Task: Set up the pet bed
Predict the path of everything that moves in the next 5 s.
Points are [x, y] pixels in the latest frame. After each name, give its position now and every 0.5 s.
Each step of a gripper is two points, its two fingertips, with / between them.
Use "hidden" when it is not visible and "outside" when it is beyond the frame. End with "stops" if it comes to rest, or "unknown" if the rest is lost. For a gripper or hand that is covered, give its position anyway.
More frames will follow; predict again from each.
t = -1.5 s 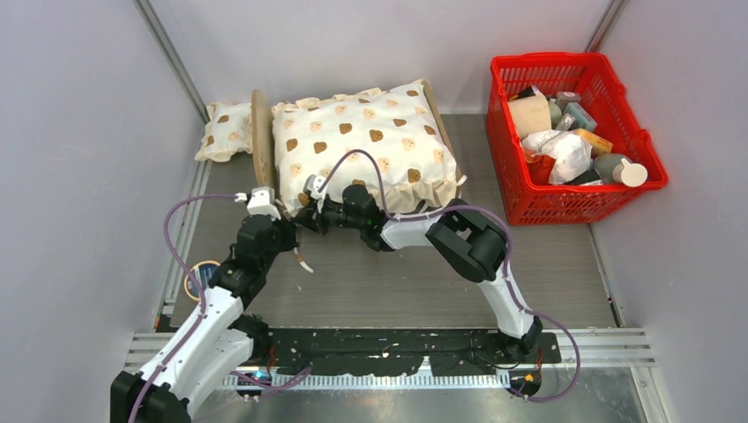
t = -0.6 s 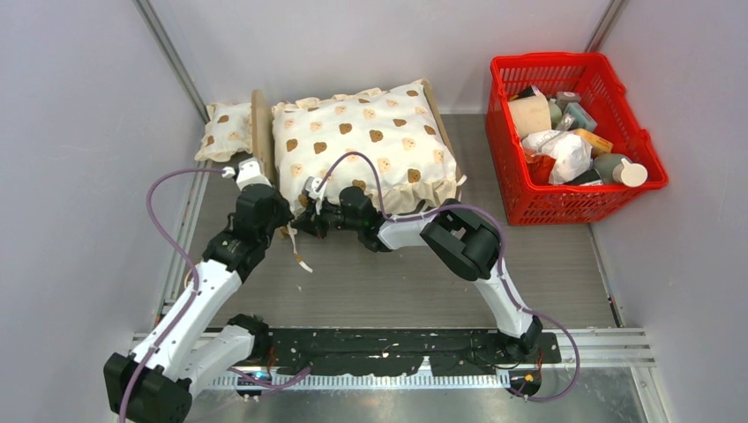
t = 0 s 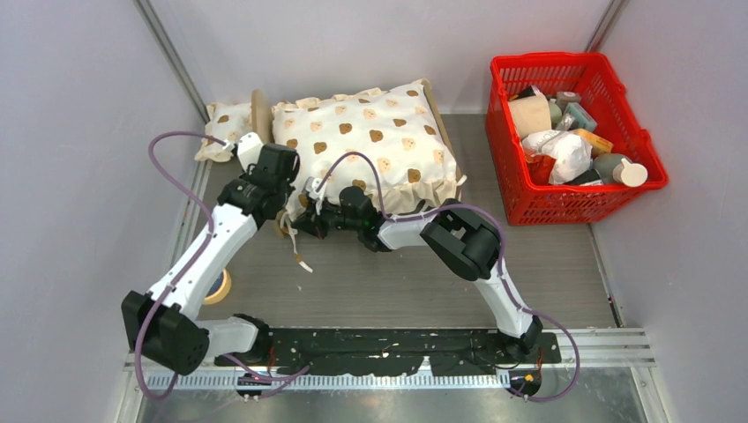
robot's left gripper: [273, 189]/[277, 186] [277, 201]/[282, 197] [279, 206]/[284, 201] [276, 208]/[279, 205] [273, 210]/[278, 204] [277, 208]/[277, 208] [274, 210]/[274, 210] [267, 206]/[267, 206] [264, 208]/[264, 208] [250, 202]/[250, 202] [232, 181]/[232, 181]
robot's right gripper: [292, 226]/[292, 225] [295, 226]/[295, 226] [297, 226]/[297, 225] [297, 225]/[297, 224] [299, 222]/[299, 222] [300, 222]/[300, 222] [308, 229]/[311, 223] [311, 241]/[319, 233] [294, 265]/[307, 254] [303, 261]/[303, 261] [300, 263]/[300, 263]

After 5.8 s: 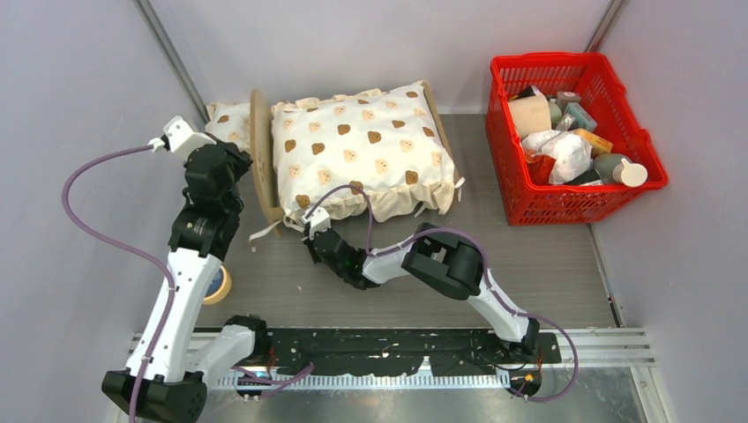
robot's left gripper: [231, 144]/[232, 143] [240, 224]/[246, 208] [260, 254]/[258, 236] [272, 251]/[270, 246] [232, 196]/[232, 196] [229, 176]/[229, 176] [233, 165]/[233, 165] [257, 153]/[257, 153] [244, 141]/[244, 141] [228, 164]/[243, 157] [284, 196]/[301, 195]
robot's right gripper: [308, 239]/[308, 238] [303, 241]/[304, 241] [302, 243]/[303, 242] [302, 243]/[303, 243] [302, 243]/[302, 243] [310, 235]/[310, 235] [320, 233]/[320, 233] [306, 238]/[306, 238] [286, 248]/[287, 247] [309, 259]/[319, 251] [381, 208]/[401, 200]

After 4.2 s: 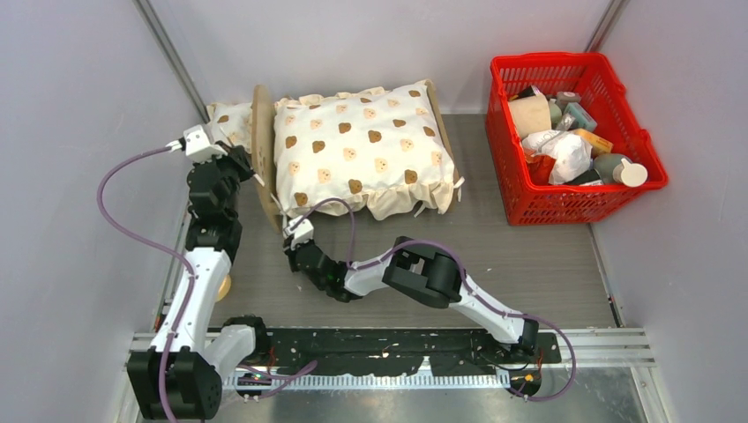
small bear-print pillow: [230, 131] [230, 131] [230, 131] [230, 131] [230, 131] [230, 131] [230, 131] [230, 131] [229, 140] [229, 157] [229, 157]
robot's left gripper: [238, 147]/[240, 146] [255, 178]/[272, 175] [284, 210]/[302, 209] [281, 210]/[281, 210] [247, 190]/[270, 187] [179, 143]/[202, 128] [201, 137]/[222, 127] [218, 140]/[234, 130] [231, 149]/[231, 149] [219, 159]/[219, 159] [216, 159]/[235, 147]
robot's right gripper: [285, 248]/[287, 247] [340, 249]/[355, 238] [424, 192]/[446, 186] [438, 187]/[460, 182] [442, 185]/[466, 180] [444, 195]/[467, 189] [445, 204]/[466, 198] [441, 202]/[462, 195] [448, 193]/[470, 185] [457, 195]/[476, 189] [457, 201]/[476, 195]

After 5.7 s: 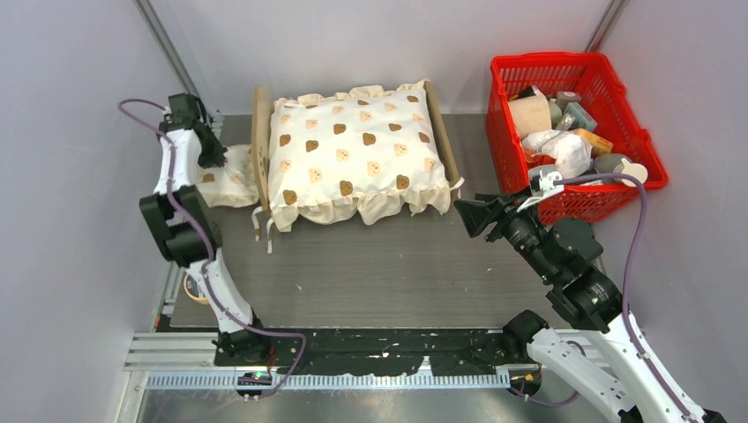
small bear-print pillow: [228, 176] [253, 221] [278, 265] [291, 284] [293, 284] [296, 282] [299, 205] [301, 127] [298, 141] stops
robot's left gripper: [222, 162]/[222, 162] [213, 99]/[213, 99] [272, 116]/[279, 114] [259, 201]/[278, 196] [280, 274]/[298, 259] [293, 277]/[293, 277] [291, 202]/[291, 202] [294, 124]/[294, 124] [293, 136]/[295, 135] [279, 123]/[311, 117] [288, 182]/[316, 200]
robot's right gripper: [455, 200]/[474, 194] [463, 203]/[482, 196] [468, 206]/[487, 199] [459, 213]/[477, 205] [459, 219]/[476, 211] [466, 217]/[484, 209] [472, 218]/[489, 209] [471, 212]/[490, 205] [473, 212]/[492, 205] [464, 218]/[497, 209] [498, 215]/[535, 211]

